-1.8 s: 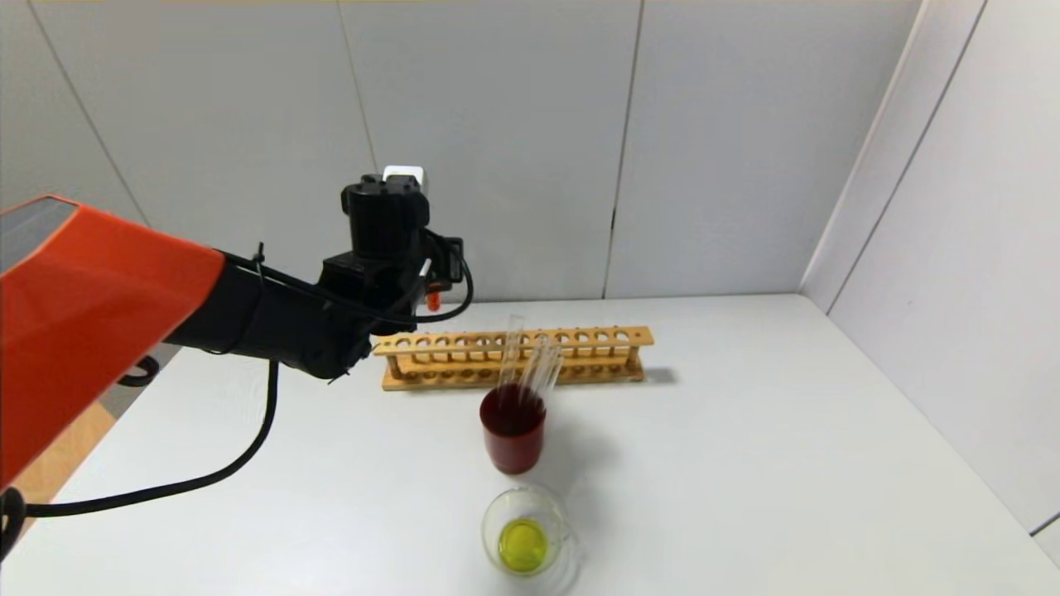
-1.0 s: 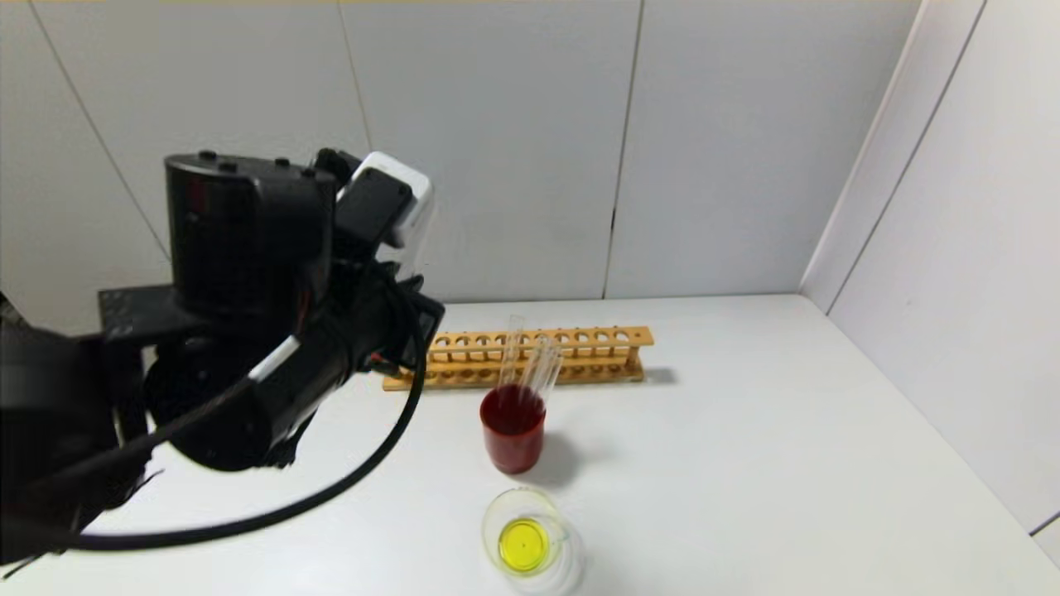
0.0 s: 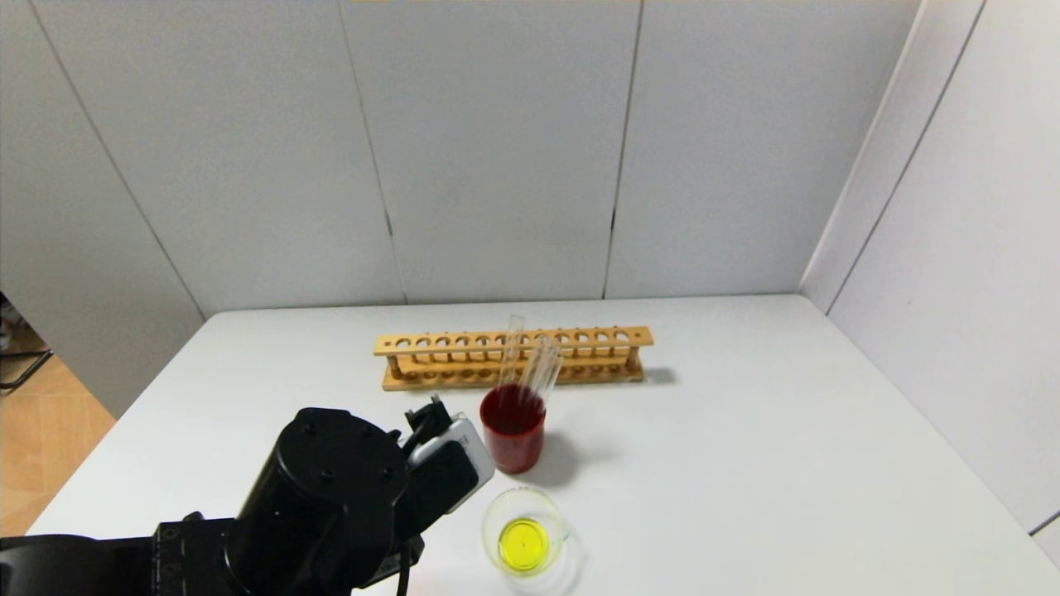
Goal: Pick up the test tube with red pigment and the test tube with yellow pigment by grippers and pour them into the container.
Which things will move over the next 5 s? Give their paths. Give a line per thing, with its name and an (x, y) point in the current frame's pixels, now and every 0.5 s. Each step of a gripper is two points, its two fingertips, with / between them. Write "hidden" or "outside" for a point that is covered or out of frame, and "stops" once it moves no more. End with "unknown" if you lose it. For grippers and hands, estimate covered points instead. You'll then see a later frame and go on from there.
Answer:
test tube with red pigment: (381, 473) (396, 461) (427, 467) (434, 480) (433, 495) (431, 496) (431, 495) (433, 488) (438, 478) (444, 472) (449, 471)
robot's left gripper: (398, 445)/(406, 459) (413, 456)/(416, 471) (447, 459)/(448, 473) (447, 475)/(447, 488) (443, 487)/(443, 501) (439, 489)/(437, 503) (439, 489)/(436, 503) (444, 485)/(441, 498) (452, 477)/(448, 490) (454, 463)/(449, 476) (462, 456)/(456, 468)

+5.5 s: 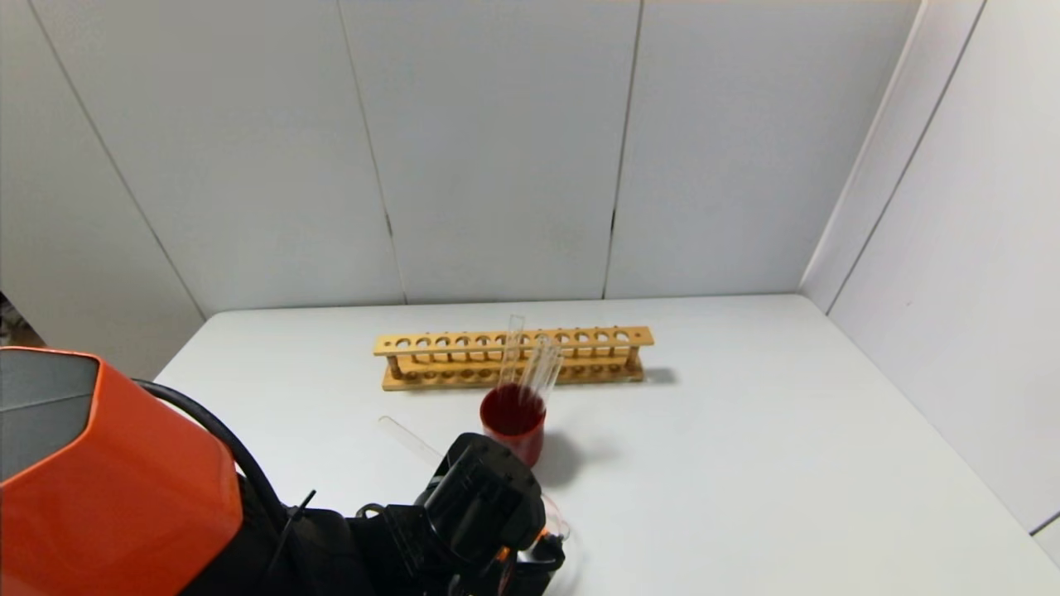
test tube with red pigment: (454, 470) (452, 469) (450, 465) (455, 448) (461, 434) (464, 384) (471, 302) (483, 290) (494, 337) stops
robot's left gripper: (465, 472)/(458, 483) (462, 473)/(456, 484) (460, 470)/(453, 481) (471, 450)/(463, 460) (474, 454)/(466, 465) (488, 354)/(487, 368) (472, 194)/(484, 205) (467, 289)/(482, 290) (490, 323)/(504, 321) (481, 331)/(494, 329) (477, 341)/(489, 338)

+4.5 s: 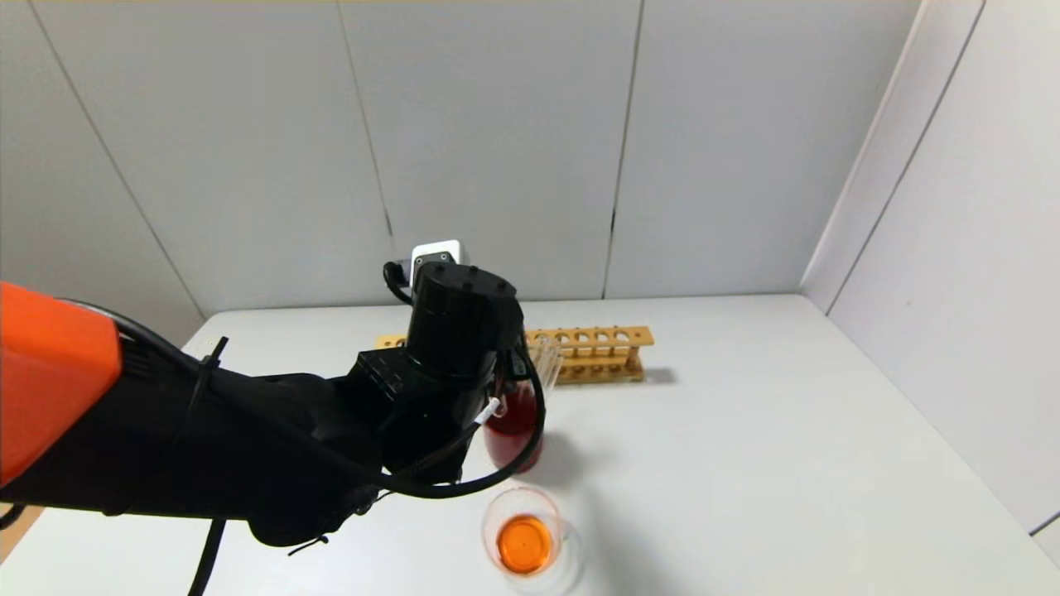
test tube with red pigment: (494, 338) (492, 342) (494, 358) (493, 367) (492, 377) (492, 386) stops
robot's left gripper: (481, 330)/(494, 328) (477, 342)/(489, 340) (480, 349)/(491, 346) (479, 365)/(490, 363) (478, 378)/(506, 374) (453, 370)/(529, 359) (383, 262)/(482, 250) (169, 182)/(310, 172) outside outside outside

